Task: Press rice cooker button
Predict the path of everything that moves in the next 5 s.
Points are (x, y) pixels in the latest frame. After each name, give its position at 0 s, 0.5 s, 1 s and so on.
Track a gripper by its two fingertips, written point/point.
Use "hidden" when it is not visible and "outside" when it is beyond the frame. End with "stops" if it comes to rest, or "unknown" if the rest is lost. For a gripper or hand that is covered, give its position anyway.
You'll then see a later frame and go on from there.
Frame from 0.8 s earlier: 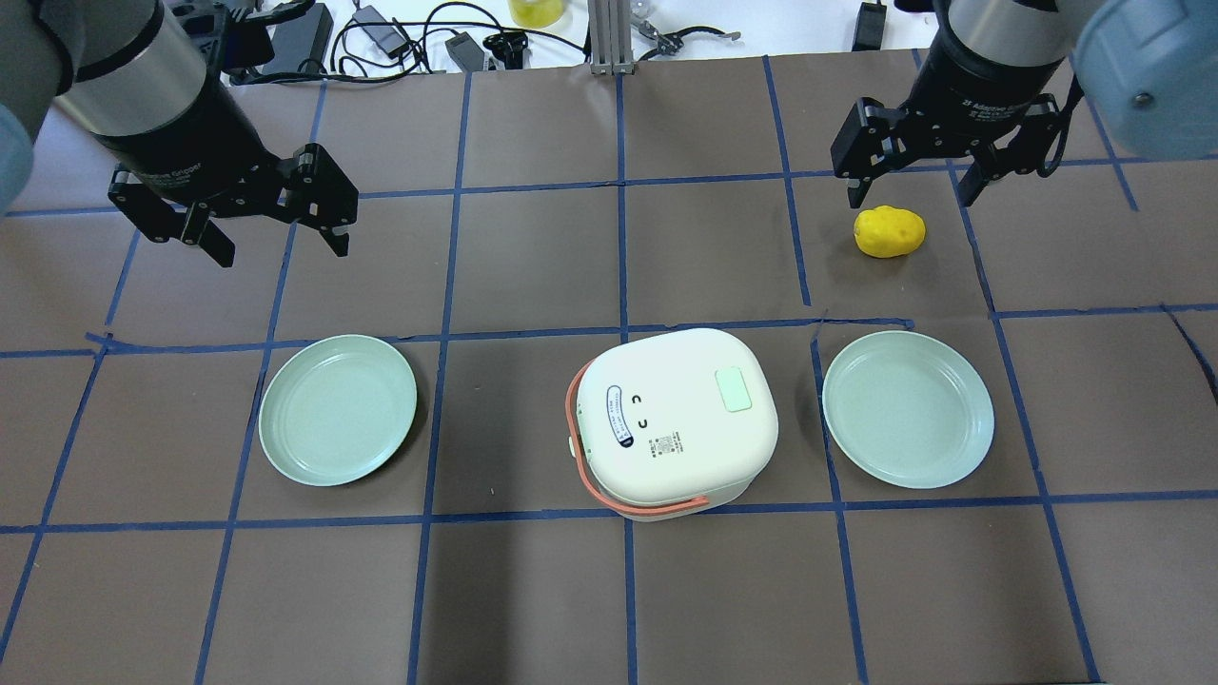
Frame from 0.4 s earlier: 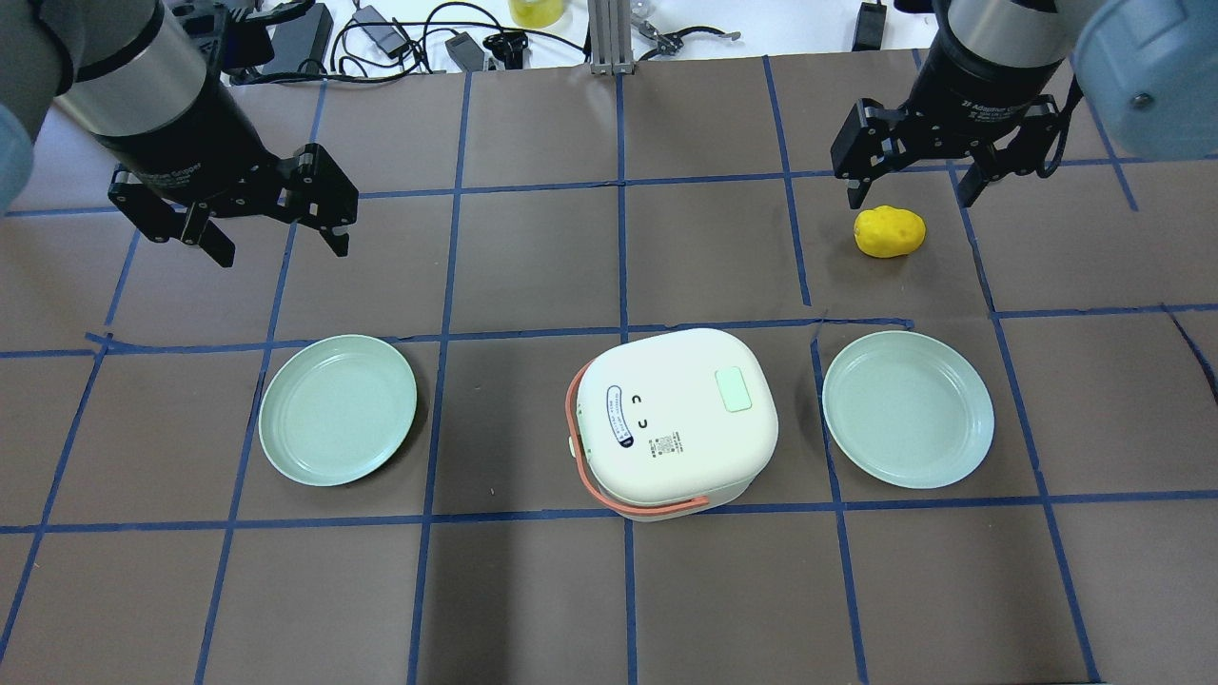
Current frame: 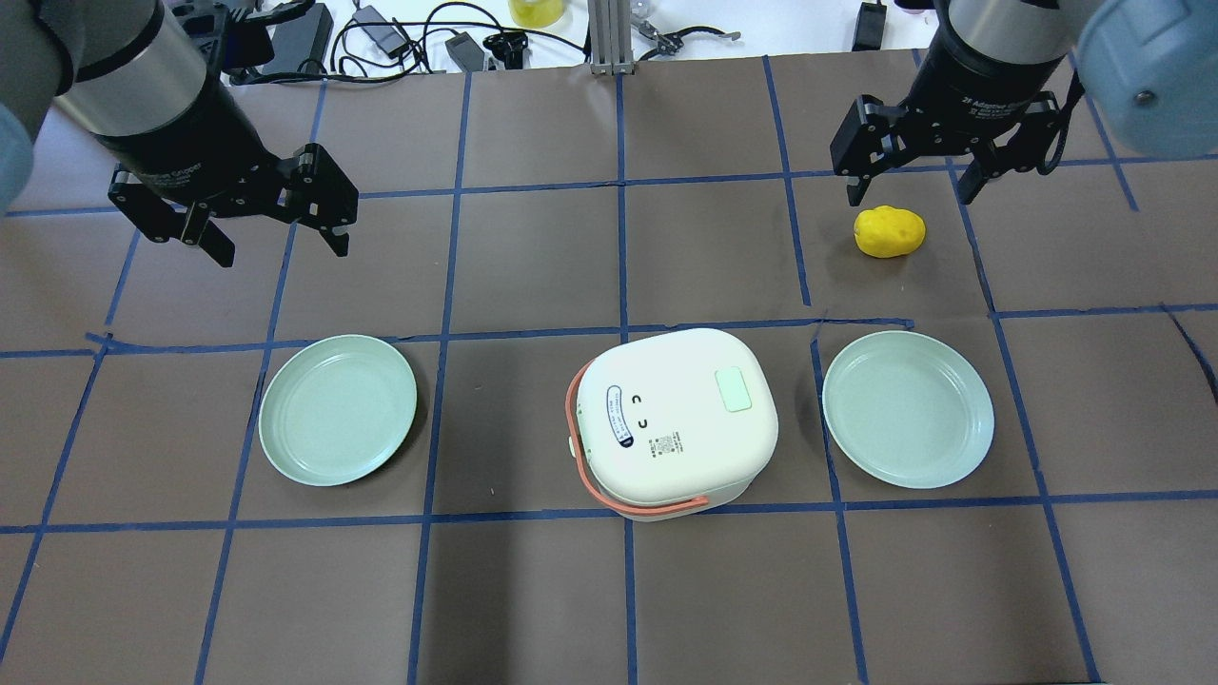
robot's right gripper: (857, 196)/(959, 195) (857, 197)/(959, 196) (856, 197)/(959, 196) (842, 205)/(934, 206) (816, 251)/(839, 250) (776, 307)/(776, 307) (756, 370)/(756, 370) (751, 397)/(751, 397) (744, 394)/(744, 394) (740, 394)/(740, 394) (734, 397)/(734, 397)

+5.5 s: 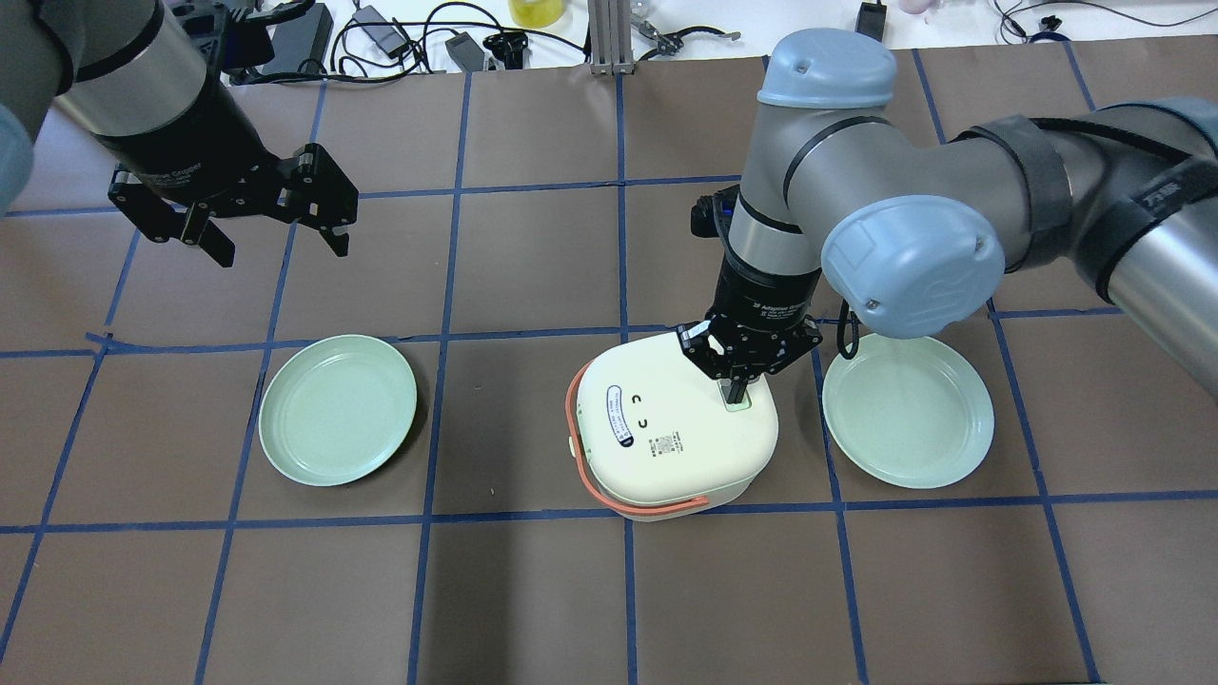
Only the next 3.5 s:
white rice cooker lid: (676, 415) (663, 404) (596, 394) stops
robot's right gripper: (733, 395)/(733, 395) (730, 337)/(730, 337) (712, 244)/(776, 241) (776, 177)/(885, 170) (867, 148)/(977, 148) (896, 145)/(1006, 146) stops

